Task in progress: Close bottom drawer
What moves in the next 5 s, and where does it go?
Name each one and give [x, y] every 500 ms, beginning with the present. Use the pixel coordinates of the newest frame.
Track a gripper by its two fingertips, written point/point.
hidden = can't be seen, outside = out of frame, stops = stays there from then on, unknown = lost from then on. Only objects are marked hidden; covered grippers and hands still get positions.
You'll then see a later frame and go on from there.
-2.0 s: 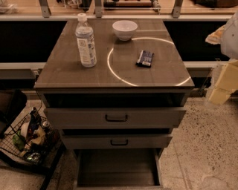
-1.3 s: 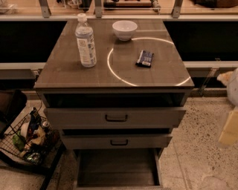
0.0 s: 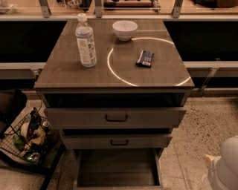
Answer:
robot gripper: [205, 155]/[202, 188] [201, 159]/[203, 189] [191, 176]/[199, 189] outside outside outside outside outside outside outside outside

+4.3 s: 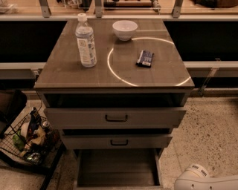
gray drawer with black handle: [119, 172] [119, 172] [119, 172] [119, 172] [119, 172] [119, 172] [119, 172] [119, 172] [118, 171] [118, 169] [118, 166]

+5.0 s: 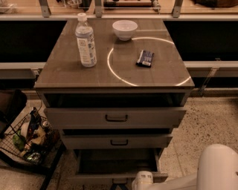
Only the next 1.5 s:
gray drawer with black handle: [118, 166] [118, 166] [118, 163] [118, 160]
robot gripper: [133, 183]/[141, 185] [132, 180]/[139, 182] [130, 176]/[138, 178] [129, 173]/[137, 176]

